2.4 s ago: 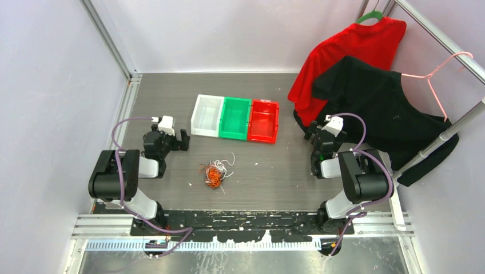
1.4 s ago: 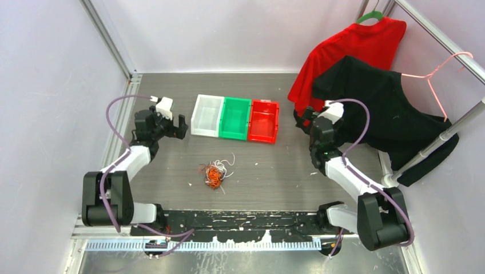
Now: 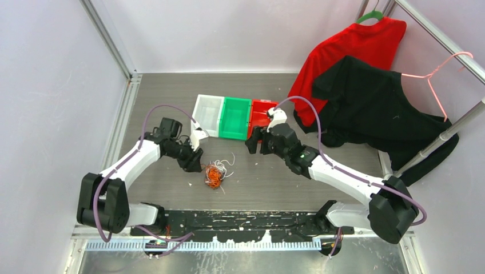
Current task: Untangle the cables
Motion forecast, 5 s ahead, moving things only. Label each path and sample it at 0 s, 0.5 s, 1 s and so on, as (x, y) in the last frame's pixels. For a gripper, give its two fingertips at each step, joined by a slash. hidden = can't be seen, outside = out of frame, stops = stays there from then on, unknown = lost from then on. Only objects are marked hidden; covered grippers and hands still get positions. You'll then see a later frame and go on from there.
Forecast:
tangled cable bundle: (216, 173) (211, 171) (206, 170) (202, 172) (199, 167) (202, 165) (208, 168) (213, 171) (212, 170) (206, 166) (192, 173)
single orange cable: (214, 176) (207, 172) (202, 171) (200, 171) (198, 166) (199, 158) (199, 144) (199, 130) (191, 113) (185, 104) (179, 101)
robot's left gripper: (199, 165)/(202, 170) (196, 163)/(197, 163) (195, 159)/(196, 160) (196, 159)/(196, 159) (198, 157)/(199, 157) (200, 153)/(200, 154) (198, 134)/(198, 135) (190, 110)/(190, 110) (163, 66)/(164, 67) (159, 59)/(160, 60) (168, 69)/(169, 69)
robot's right gripper: (247, 142)/(263, 140) (234, 146)/(252, 141) (210, 155)/(227, 147) (199, 159)/(215, 150) (194, 156)/(210, 148) (192, 153)/(208, 147) (205, 159)/(221, 154) (216, 163)/(233, 159) (218, 162)/(235, 157) (215, 157)/(232, 149) (191, 144)/(204, 132)

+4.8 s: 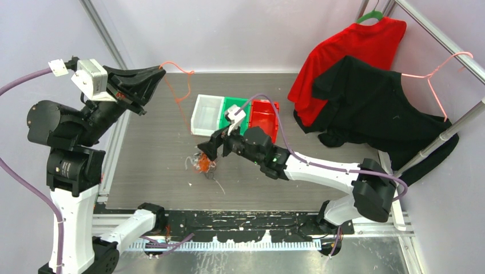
tangled cable bundle: (202, 163) (194, 176) (208, 170) (205, 167) (199, 172) (199, 175) (189, 178) stops
single orange cable: (182, 98) (181, 103) (186, 104) (185, 98) (176, 88) (159, 67) (174, 76) (191, 89) (195, 87) (197, 83) (201, 82)
robot's left gripper: (165, 66)/(166, 66) (170, 71)/(170, 71) (172, 75)/(173, 75) (176, 75)/(176, 76) (155, 50)/(156, 51) outside (156, 38)/(157, 38) (179, 58)/(179, 58) (185, 58)/(185, 58) (194, 54)/(194, 55) (194, 50)/(194, 50)
robot's right gripper: (199, 145)/(215, 133) (187, 156)/(198, 143) (193, 161)/(204, 149) (185, 151)/(193, 145) (194, 162)/(201, 157) (204, 165)/(213, 160) (201, 148)/(216, 138) (209, 121)/(224, 116) (225, 122)/(240, 119) (237, 118)/(252, 117) (240, 119)/(255, 119)

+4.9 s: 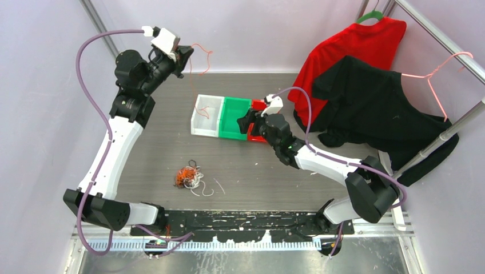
single orange cable: (199, 80) (204, 94) (208, 109) (209, 118) (207, 120) (206, 119) (206, 119) stops
robot's left gripper: (193, 48)/(193, 48) (202, 63)/(202, 64) (211, 91)/(211, 91) (205, 109)/(205, 109) (197, 102)/(197, 102) (207, 99)/(207, 99) (217, 95)/(217, 95) (207, 107)/(208, 107) (210, 108)/(210, 108) (204, 103)/(216, 116) (174, 101)/(188, 109)
robot's right gripper: (239, 120)/(254, 119) (243, 117)/(258, 117) (249, 113)/(264, 113) (250, 112)/(266, 113) (250, 115)/(265, 117) (250, 116)/(265, 118) (255, 119)/(269, 121) stops

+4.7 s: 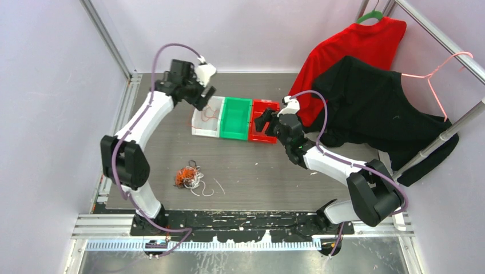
robot's left gripper: (192, 92)/(206, 104) (177, 114)/(188, 120) (182, 125)/(188, 132) (187, 123)/(190, 129) (185, 116)/(185, 116) (198, 114)/(199, 114) (198, 117)/(198, 118) (196, 107)/(201, 118) (196, 117)/(200, 126) (201, 120)/(204, 123) (204, 110)/(205, 111)

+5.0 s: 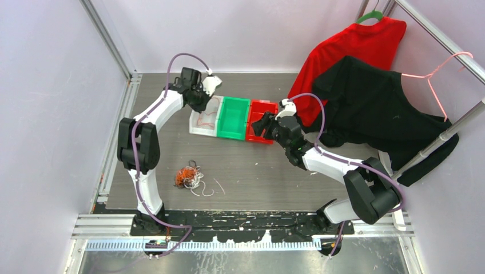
tangled cable bundle: (189, 178) (189, 178) (189, 178) (189, 178) (190, 178) (191, 176) (193, 169) (197, 163) (196, 164) stops
robot's left gripper: (205, 109)/(205, 109) (206, 111)/(207, 111) (200, 107)/(209, 119) (187, 107)/(199, 123) (187, 159)/(189, 173) (182, 166)/(185, 178) (187, 159)/(187, 160) (196, 155)/(196, 155) (192, 157)/(193, 157) stops
robot's right gripper: (253, 124)/(265, 125) (253, 125)/(264, 126) (252, 125)/(264, 126) (249, 126)/(260, 126) (206, 166)/(217, 159) (207, 185)/(210, 181) (214, 169)/(214, 168) (213, 159)/(222, 153) (209, 171)/(216, 164) (202, 174)/(208, 168) (206, 175)/(210, 170)

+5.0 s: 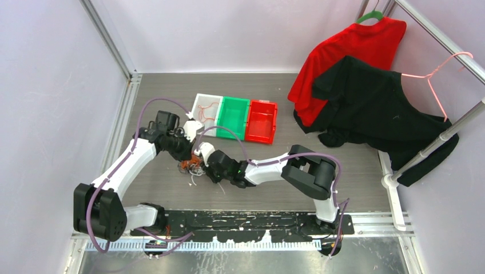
tangled cable bundle: (193, 165) (201, 161) (206, 160) (207, 161) (208, 161) (208, 161) (207, 159) (202, 158) (204, 157) (209, 157) (213, 152)
robot's left gripper: (190, 157)/(190, 158) (186, 156)/(187, 156) (186, 137)/(195, 153) (192, 142)/(197, 154) (200, 155)/(202, 162) (203, 153)/(204, 156) (203, 147)/(204, 147) (197, 140)/(197, 140) (199, 135)/(199, 136) (203, 136)/(203, 136) (207, 123)/(207, 123)
robot's right gripper: (207, 174)/(210, 171) (221, 162)/(221, 162) (220, 147)/(220, 147) (218, 142)/(225, 137) (222, 153)/(229, 150) (225, 151)/(230, 149) (223, 151)/(229, 148) (215, 147)/(224, 142) (202, 141)/(212, 134) (199, 139)/(209, 133) (200, 146)/(210, 140)

